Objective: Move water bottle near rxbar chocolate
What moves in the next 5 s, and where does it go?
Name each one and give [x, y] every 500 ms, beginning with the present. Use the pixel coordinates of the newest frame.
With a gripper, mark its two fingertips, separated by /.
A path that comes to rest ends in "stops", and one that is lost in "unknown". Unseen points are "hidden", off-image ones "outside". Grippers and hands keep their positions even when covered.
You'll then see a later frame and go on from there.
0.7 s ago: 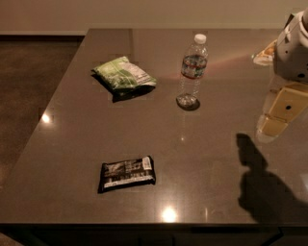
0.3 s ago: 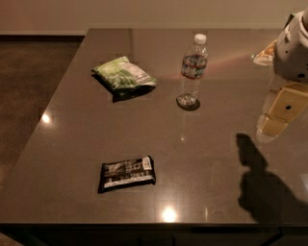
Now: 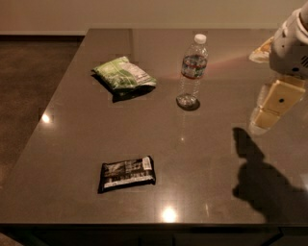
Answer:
clear plastic water bottle: [193, 72] [193, 72] [193, 72] [193, 72] [193, 72] [193, 72] [194, 73] [195, 74] [192, 83] [184, 94] [176, 103]
robot gripper: [256, 130]/[251, 58] [235, 113]/[238, 51] [219, 97]/[228, 45] [205, 89]/[218, 45] [194, 83]/[209, 46] [187, 79]/[202, 48] [188, 77]/[201, 52] [189, 76]/[200, 55] [186, 84]/[197, 64] [179, 96]/[190, 74] [170, 107]/[181, 83]

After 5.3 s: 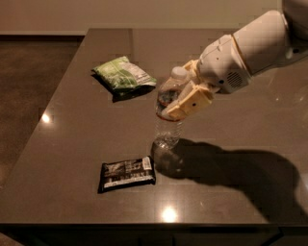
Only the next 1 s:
robot gripper: [165, 114]/[175, 88] [164, 121]/[173, 91] [166, 125]/[171, 84]

